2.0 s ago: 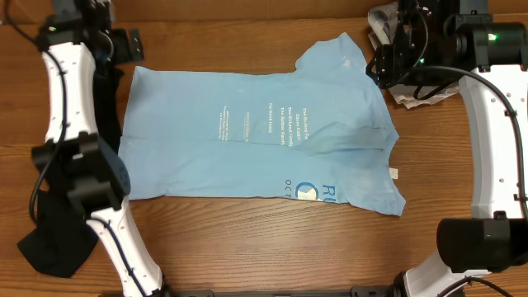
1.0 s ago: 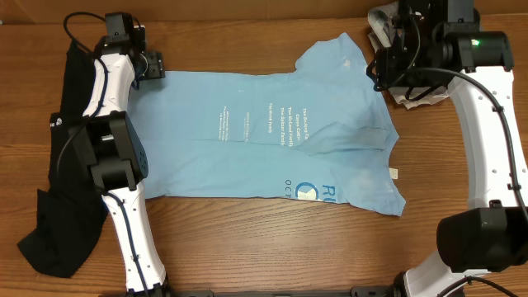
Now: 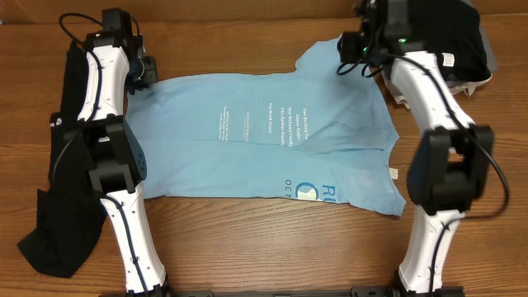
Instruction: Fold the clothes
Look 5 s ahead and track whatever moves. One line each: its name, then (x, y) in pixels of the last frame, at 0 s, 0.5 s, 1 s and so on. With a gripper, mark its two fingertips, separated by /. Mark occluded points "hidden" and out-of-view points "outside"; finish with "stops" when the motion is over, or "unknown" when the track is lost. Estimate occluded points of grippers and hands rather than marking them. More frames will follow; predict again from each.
robot's left gripper: (146, 84)/(146, 84) (145, 86)/(145, 86) (144, 87)/(144, 87) (144, 87)/(144, 87) (140, 83)/(140, 83) (125, 72)/(128, 71) (127, 89)/(128, 89) (121, 66)/(148, 63) (139, 89)/(163, 86) (149, 86)/(161, 84) (157, 86)/(157, 85)
robot's right gripper: (337, 53)/(353, 52) (334, 57)/(355, 56) (348, 53)/(369, 53) (344, 56)/(351, 55) (358, 47)/(358, 47) (373, 53)/(373, 53) (374, 58)/(374, 58) stops

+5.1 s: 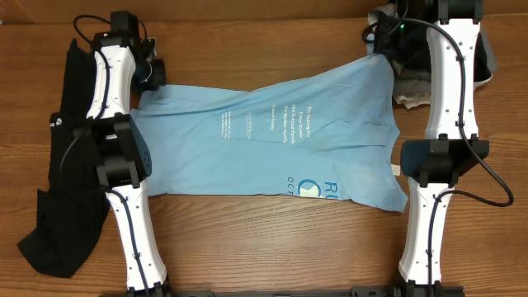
light blue printed T-shirt: (276, 138) (271, 126) (265, 137) (263, 148) (269, 158) stops
robot's left gripper: (157, 86)/(157, 86) (136, 66)/(136, 66) (109, 90)/(109, 90) (113, 100)/(113, 100) (129, 138)/(130, 138) (147, 173)/(147, 173) (136, 176)/(153, 173) (131, 166)/(159, 160) (110, 128)/(141, 125) (124, 143)/(152, 143) (119, 158)/(148, 155)
robot's right gripper: (375, 57)/(375, 57) (386, 40)/(386, 40) (383, 85)/(384, 85) (394, 114)/(394, 114) (390, 136)/(390, 136) (386, 157)/(386, 157) (381, 173)/(392, 176) (377, 160)/(401, 167) (376, 150)/(403, 157) stops

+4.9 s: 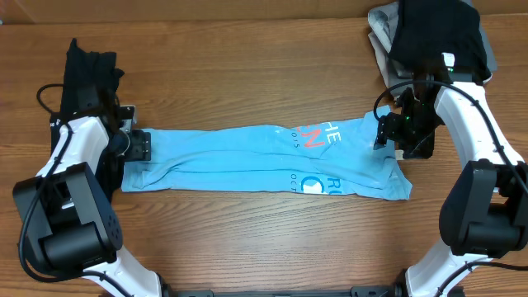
light blue printed T-shirt: (271, 159) (271, 159) (271, 160) (272, 160) (273, 161) (273, 161) (268, 160) (281, 159) (299, 158) (308, 157) (315, 157)
robot's left gripper: (120, 156)/(149, 154) (124, 153)/(152, 151) (127, 154)/(153, 152) (142, 160)/(142, 160) (142, 166)/(147, 165) (146, 163)/(146, 163) (137, 151)/(137, 151) (152, 141)/(152, 141) (226, 131)/(226, 131) (270, 123)/(270, 123) (285, 120)/(285, 120)

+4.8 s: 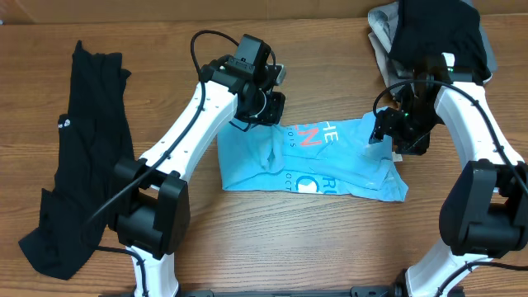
light blue printed T-shirt: (313, 157) (318, 158) (318, 158) (318, 158) (318, 158) (318, 162) (309, 158) (294, 156) (278, 156) (268, 156) (266, 155)
robot's left gripper: (278, 117)/(278, 117) (298, 128)/(298, 128) (291, 136)/(325, 144) (246, 107)/(285, 115) (219, 101)/(259, 108) (202, 98)/(243, 106) (147, 102)/(190, 101) (132, 102)/(175, 100) (132, 100)/(175, 98) (133, 99)/(176, 96) (136, 98)/(179, 94)
robot's right gripper: (371, 144)/(396, 152) (371, 144)/(396, 152) (370, 141)/(397, 149) (370, 151)/(400, 159) (371, 159)/(396, 166) (385, 170)/(385, 171) (383, 143)/(384, 143) (311, 144)/(311, 144) (265, 144)/(265, 144) (228, 149)/(242, 147) (245, 144)/(267, 141)

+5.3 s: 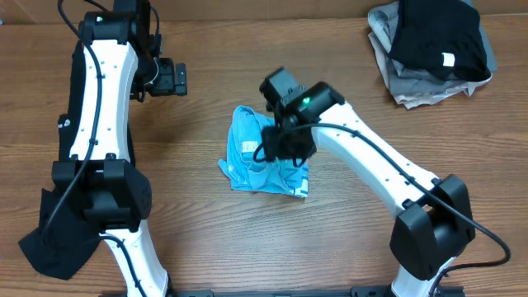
light blue printed T-shirt: (266, 154) (266, 154) (272, 153) (291, 142) (291, 142) (291, 142) (296, 140) (303, 136) (308, 134) stops
robot's right gripper: (270, 160)/(288, 158) (286, 183)/(292, 182) (305, 179)/(312, 180) (337, 113)/(352, 118) (321, 104)/(349, 111) (288, 178)/(305, 177) (303, 176)/(321, 177) (359, 141)/(376, 148) (356, 124)/(377, 134) (320, 137)/(345, 152) (306, 145)/(335, 163)

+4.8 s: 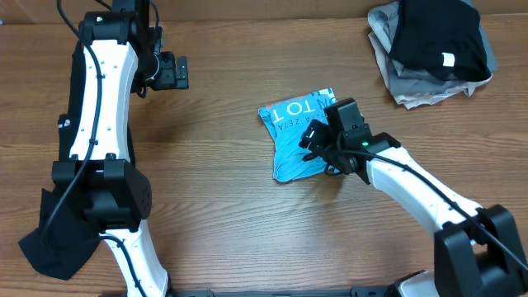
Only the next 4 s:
light blue printed T-shirt: (308, 134) (308, 134) (310, 129) (313, 124) (325, 90) (343, 37) (371, 13) (404, 9) (425, 17)
robot's right gripper: (304, 139)/(333, 155) (306, 151)/(336, 169) (309, 153)/(328, 163) (329, 145)/(330, 146) (340, 98)/(341, 98) (351, 31)/(352, 31) outside outside (434, 36)/(435, 37)

